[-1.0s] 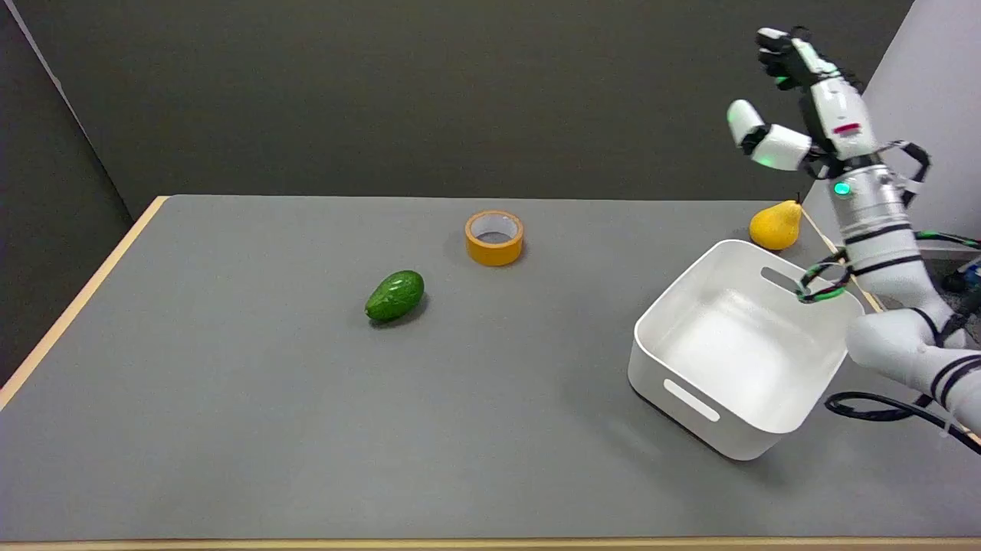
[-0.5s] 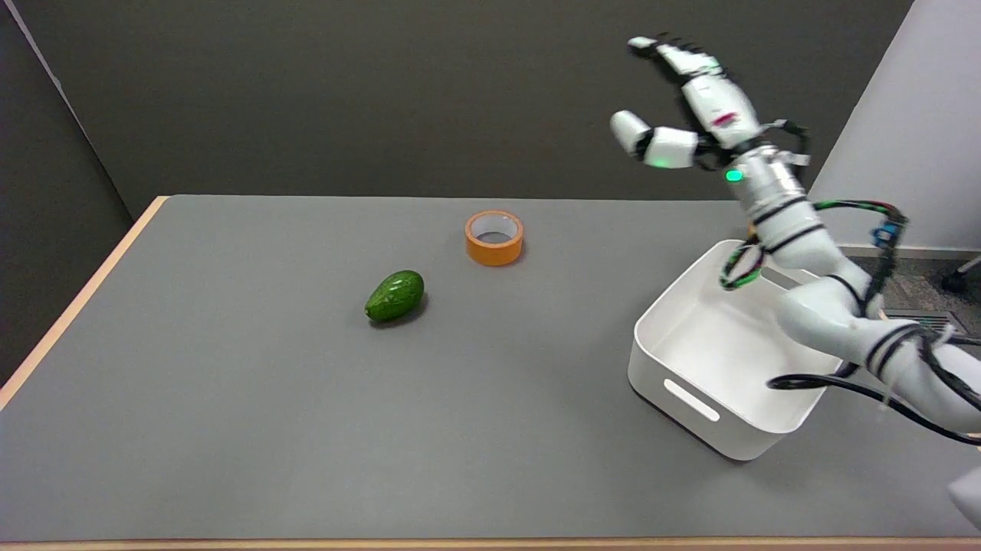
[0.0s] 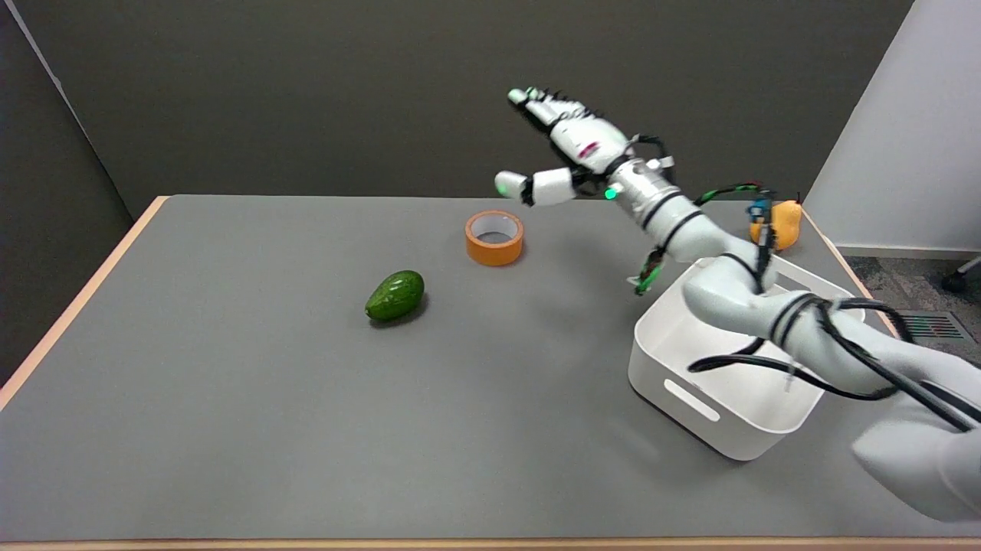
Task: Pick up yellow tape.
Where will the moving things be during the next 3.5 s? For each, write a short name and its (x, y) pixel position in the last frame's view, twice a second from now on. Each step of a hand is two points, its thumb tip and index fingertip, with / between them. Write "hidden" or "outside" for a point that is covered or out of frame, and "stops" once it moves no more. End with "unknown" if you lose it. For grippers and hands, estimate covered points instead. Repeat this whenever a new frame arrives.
white five-fingered robot hand: (500, 181)/(512, 95) (469, 222)/(474, 150) (457, 243)/(464, 178) (474, 256)/(483, 196) (477, 254)/(483, 193) (471, 252)/(478, 191) (470, 263)/(477, 204) (469, 269)/(474, 210)

